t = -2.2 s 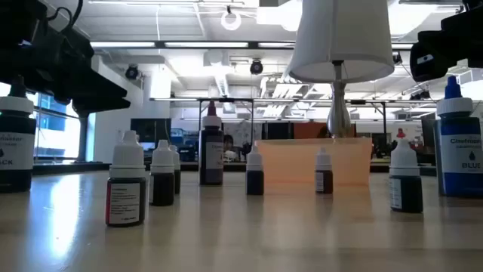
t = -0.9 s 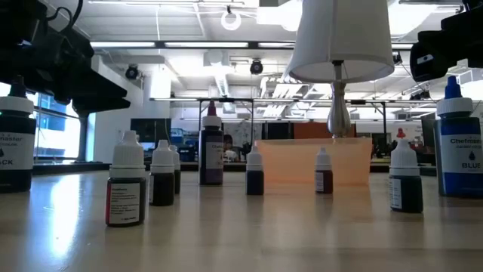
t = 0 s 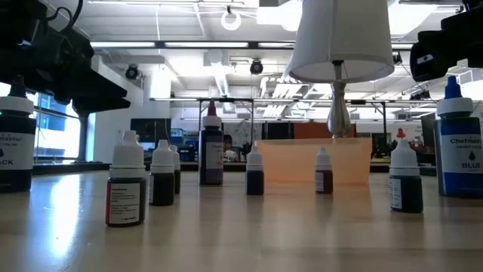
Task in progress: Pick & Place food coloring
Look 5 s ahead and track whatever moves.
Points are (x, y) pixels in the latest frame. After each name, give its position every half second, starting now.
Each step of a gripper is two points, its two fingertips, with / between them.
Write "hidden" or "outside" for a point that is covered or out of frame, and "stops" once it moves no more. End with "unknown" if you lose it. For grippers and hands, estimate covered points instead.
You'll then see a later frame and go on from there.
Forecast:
large blue food coloring bottle: (460, 141) (460, 141) (460, 141) (460, 141) (460, 141) (460, 141) (460, 141) (460, 141) (451, 136) (409, 116) (368, 96)
robot's right gripper: (442, 28)/(421, 37) (441, 28)/(421, 37) (442, 28)/(421, 37) (441, 28)/(421, 38) (441, 24)/(421, 32) (426, 13)/(410, 21) outside/(414, 7) (446, 28)/(420, 41) (454, 85)/(426, 93) (436, 104)/(427, 105) (358, 22)/(356, 25)

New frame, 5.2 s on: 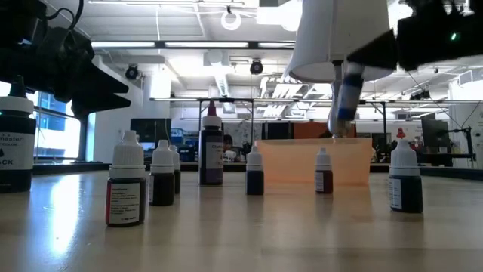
large blue food coloring bottle: (351, 88) (353, 126) (354, 149) (350, 148) (350, 148) (350, 148) (350, 148) (350, 148) (350, 148) (350, 148) hidden
large red food coloring bottle: hidden hidden hidden hidden hidden hidden hidden hidden (407, 102) (366, 129) (352, 144)
robot's right gripper: (347, 63)/(348, 63) (348, 110)/(350, 109) (344, 118)/(347, 118) (340, 29)/(336, 35) outside outside outside outside (339, 18)/(339, 19) (342, 97)/(343, 97) (333, 117)/(335, 116)

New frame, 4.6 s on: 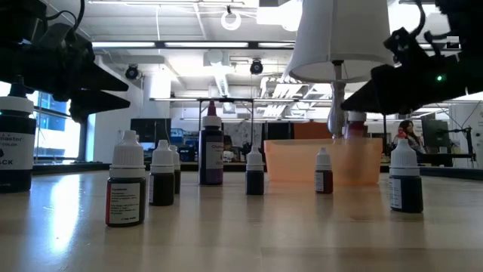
large red food coloring bottle: (355, 137) (352, 145) stops
large purple food coloring bottle: (211, 145) (211, 145) (211, 145) (211, 145) (211, 145) (211, 145) (211, 145) (211, 145) (213, 144) (262, 81) (307, 108)
robot's left gripper: (129, 103)/(128, 89) (129, 103)/(128, 89) (129, 103)/(128, 89) (133, 93)/(132, 78) (155, 56)/(150, 39) (213, 81)/(215, 70) (219, 105)/(225, 96) (212, 114)/(218, 107) (216, 110)/(216, 110) (255, 43)/(255, 42) (308, 81)/(309, 80)
robot's right gripper: (341, 108)/(343, 108) (332, 117)/(335, 117) (317, 62)/(320, 62) (293, 12)/(294, 14) (353, 10)/(352, 13) outside outside stops

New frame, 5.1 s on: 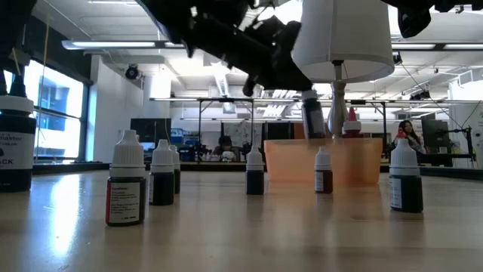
large purple food coloring bottle: (312, 113) (326, 135) (326, 139) (331, 146) (337, 149) stops
robot's left gripper: (310, 86)/(311, 86) (328, 102)/(329, 101) (324, 117)/(326, 117) (322, 121)/(328, 119) (314, 93)/(321, 89) (203, 18)/(203, 11) (92, 53)/(89, 48) (59, 67)/(49, 58) (40, 67)/(29, 59) (38, 92)/(32, 89) (25, 98)/(24, 97)
robot's right gripper: outside outside outside outside outside (369, 3)/(365, 10) (372, 1)/(366, 9) outside/(369, 3) stops

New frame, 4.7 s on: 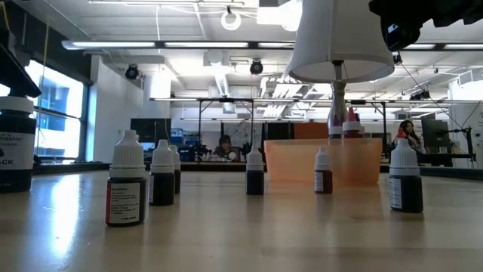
large purple food coloring bottle: (337, 149) (337, 149) (337, 149) (337, 149) (344, 149) (351, 149) (350, 149) (350, 149) hidden hidden hidden
large black food coloring bottle: (13, 138) (14, 137) (135, 108) (256, 80) (308, 99) (336, 124) (336, 138) (340, 144) stops
robot's left gripper: (38, 93)/(33, 90) (34, 93)/(33, 92) (104, 64)/(105, 62) (267, 29)/(268, 27) (316, 83)/(317, 82) (334, 95)/(336, 95) (332, 118)/(334, 117) (343, 120)/(346, 118) (345, 120)/(352, 115) (332, 68)/(337, 59) outside
robot's right gripper: outside/(370, 5) outside/(370, 5) outside outside/(356, 1) (365, 0)/(362, 6) (365, 6)/(363, 11) (366, 3)/(364, 9) (366, 4)/(363, 9) (367, 3)/(364, 8) outside outside

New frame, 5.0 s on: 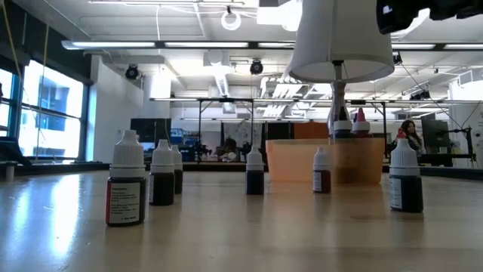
small dark dropper bottle: (405, 178) (405, 178) (405, 178) (420, 178) (409, 145) (351, 98) (309, 91) (298, 126) hidden hidden hidden
robot's left gripper: outside outside (130, 28)/(129, 17) (131, 25)/(129, 13) (129, 25)/(127, 12) (129, 25)/(127, 12) (129, 25)/(128, 13) (129, 26)/(128, 14) (128, 27)/(126, 15) (125, 26)/(123, 13) (126, 22)/(124, 8)
robot's right gripper: outside outside/(370, 0) (419, 62)/(378, 78) (424, 155)/(374, 160) (402, 193)/(386, 193) (290, 51)/(289, 53) (298, 91)/(297, 91) (284, 144)/(284, 143) (285, 147)/(285, 145) (342, 91)/(332, 94) (324, 152)/(316, 153)

